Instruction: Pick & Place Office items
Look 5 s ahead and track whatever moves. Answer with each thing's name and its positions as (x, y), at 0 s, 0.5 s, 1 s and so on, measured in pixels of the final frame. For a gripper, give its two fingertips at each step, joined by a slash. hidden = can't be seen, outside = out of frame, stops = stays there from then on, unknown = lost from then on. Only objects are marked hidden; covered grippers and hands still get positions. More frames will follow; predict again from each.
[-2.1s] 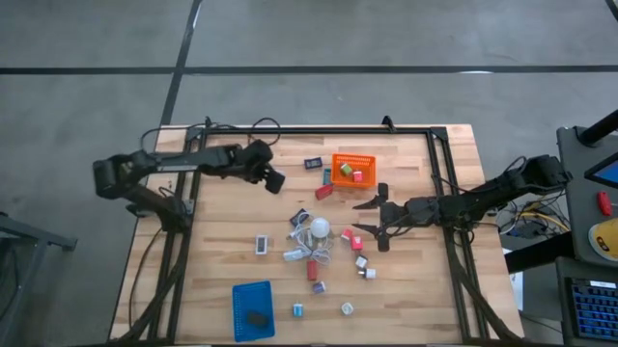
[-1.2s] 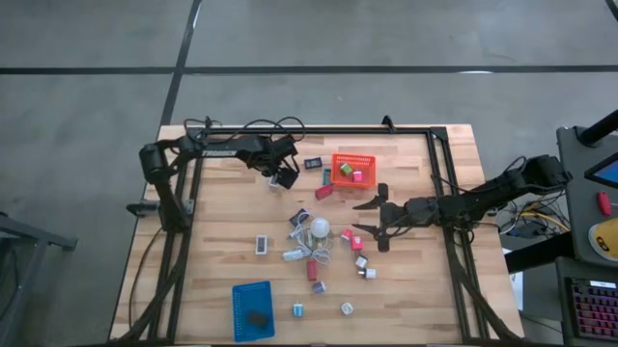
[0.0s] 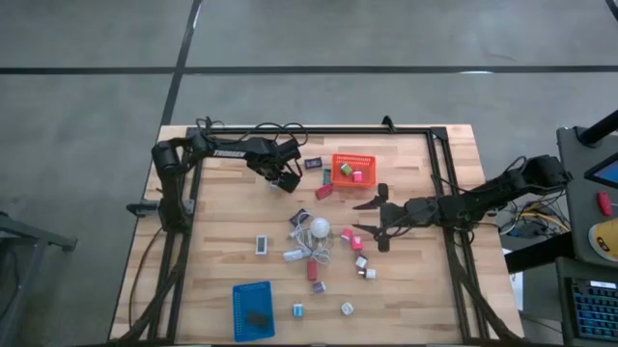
small white box: (275, 181) hidden hidden (276, 179) (260, 196) (255, 211) (244, 249) (241, 272) (253, 291) (253, 298) (254, 306)
robot's left gripper: (272, 178)/(281, 184) (274, 179)/(279, 183) (279, 172)/(283, 177) (278, 177)/(280, 183) (263, 195)/(264, 202) (258, 210)/(257, 217) (248, 248)/(243, 255) (245, 271)/(240, 278) (256, 289)/(251, 296) (258, 299)/(253, 306) (257, 303)/(252, 310)

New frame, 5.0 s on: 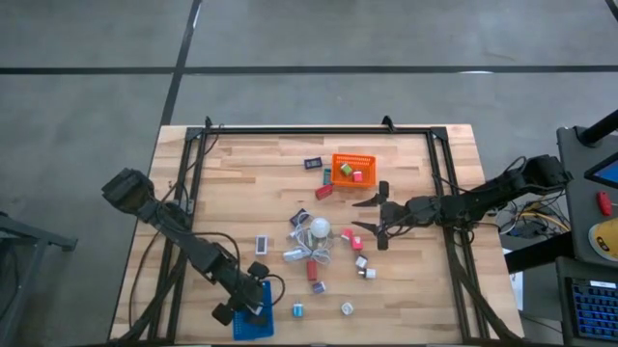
robot's left gripper: (257, 303)/(252, 310) (260, 302)/(251, 316) (269, 292)/(261, 307) (268, 229)/(274, 238) (261, 234)/(270, 238) (256, 242)/(268, 246) (262, 239)/(274, 246) (261, 241)/(272, 247) (258, 238)/(271, 243) stops

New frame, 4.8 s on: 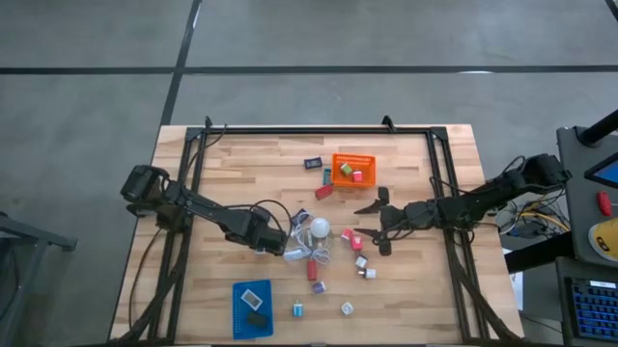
small white box: (251, 299) (251, 299) (251, 299) (251, 299) (251, 299) (251, 299) (251, 299) (251, 299) hidden (260, 284) (260, 271)
small white box: (262, 245) (260, 245) hidden hidden (259, 251) (257, 265) (255, 290) (254, 304) (257, 303) (265, 297) (269, 284)
blue plastic basket: (253, 309) (253, 309) (253, 309) (253, 309) (253, 309) (253, 309) (253, 309) (254, 307) (255, 302) (263, 290) (264, 275)
small black box: (257, 319) (257, 319) (257, 319) (257, 319) (257, 319) (257, 319) (257, 319) (257, 317) (258, 312) (264, 305) hidden
robot's left gripper: (255, 238)/(269, 243) (255, 239)/(266, 243) (256, 237)/(262, 241) (265, 229)/(269, 234) (266, 239)/(266, 247) (253, 267)/(249, 274) (254, 294)/(249, 302) (258, 309)/(253, 316) (260, 308)/(255, 316) (267, 294)/(259, 312) (266, 276)/(260, 295)

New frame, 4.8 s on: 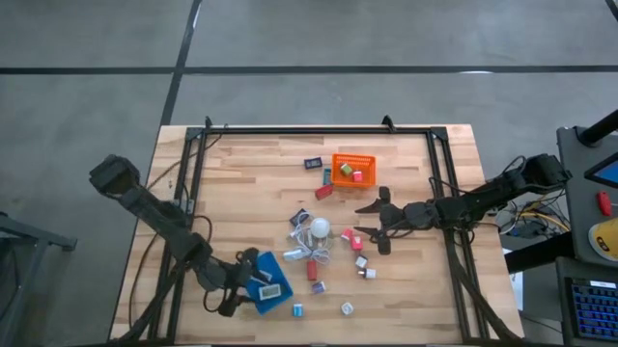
small white box: (261, 277) (259, 263) (258, 250) (254, 238) (249, 226) (245, 215) (243, 208) (240, 202) (240, 199) stops
small white box: (269, 291) (269, 274) (269, 257) (265, 243) (260, 230) (255, 218) (253, 210) (251, 203) (251, 199) stops
blue plastic basket: (266, 282) (261, 264) (257, 246) (253, 233) (249, 221) (245, 210) (241, 204) (238, 197) (237, 194) stops
white light bulb with cord: (312, 239) (313, 239) (314, 239) (312, 239) (309, 239) (305, 240) (292, 244) (280, 248) (275, 250) stops
small red box: (312, 270) (312, 270) (312, 270) (312, 270) (312, 271) (311, 272) (308, 275) (305, 278) stops
robot's left gripper: (269, 284)/(262, 302) (264, 266)/(259, 283) (263, 246)/(262, 263) (258, 226)/(262, 242) (257, 214)/(264, 229) (245, 199)/(254, 211) (239, 192)/(249, 202) (233, 184)/(245, 191) (237, 180)/(249, 186) (235, 179)/(246, 183) (233, 178)/(244, 182)
robot's right gripper: (354, 227)/(355, 213) (354, 227)/(355, 212) (354, 227)/(355, 213) (350, 230)/(351, 216) (342, 236)/(343, 222) (310, 242)/(310, 232) (294, 222)/(294, 222) (299, 182)/(299, 182) (298, 185)/(298, 185) (284, 180)/(284, 180) (262, 186)/(262, 186)

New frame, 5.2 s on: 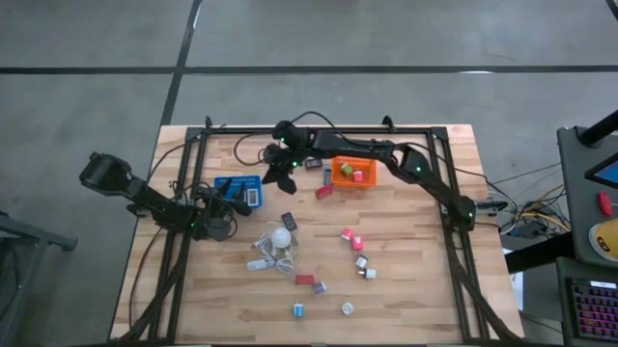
small white box: (241, 197) (241, 197) (248, 195) (255, 193) (263, 191) (270, 187) stops
small white box: (252, 197) (252, 197) (259, 193) (266, 190) (273, 186) (281, 182) stops
blue plastic basket: (238, 192) (238, 192) (244, 191) (251, 189) (259, 186) (267, 182) stops
robot's left gripper: (233, 178)/(244, 182) (233, 178)/(244, 182) (236, 178)/(247, 182) (245, 185)/(256, 190) (271, 180)/(282, 188) (270, 178)/(281, 186) (272, 172)/(283, 180) (262, 173)/(272, 184) (259, 185)/(267, 197) stops
robot's right gripper: (262, 184)/(262, 184) (260, 188)/(260, 188) (261, 188)/(261, 188) (270, 142)/(270, 142) (284, 158)/(284, 158) (285, 175)/(285, 175) (284, 181)/(284, 180) (285, 166)/(285, 166) (316, 189)/(316, 189) (336, 193)/(336, 186) (334, 200)/(329, 184)

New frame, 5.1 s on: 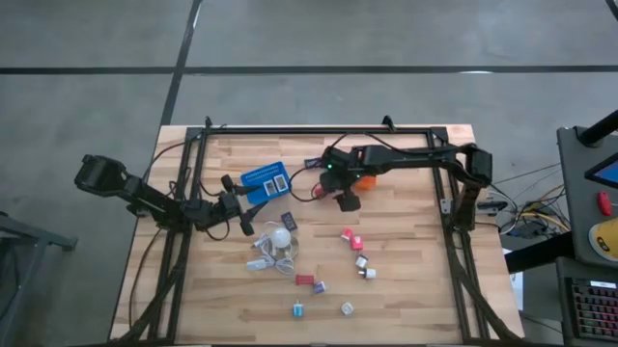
small red box: (324, 192) (325, 193) (326, 194) (326, 194) (326, 195) (326, 195) hidden hidden hidden (349, 169) hidden
robot's right gripper: (333, 198)/(329, 182) (327, 201)/(322, 187) (328, 202)/(323, 189) (326, 200)/(321, 188) (326, 201)/(323, 192) (323, 203)/(322, 198) (330, 182)/(328, 176) (347, 170)/(347, 164) (354, 174)/(354, 168) (352, 176)/(353, 164) (352, 171)/(354, 158)

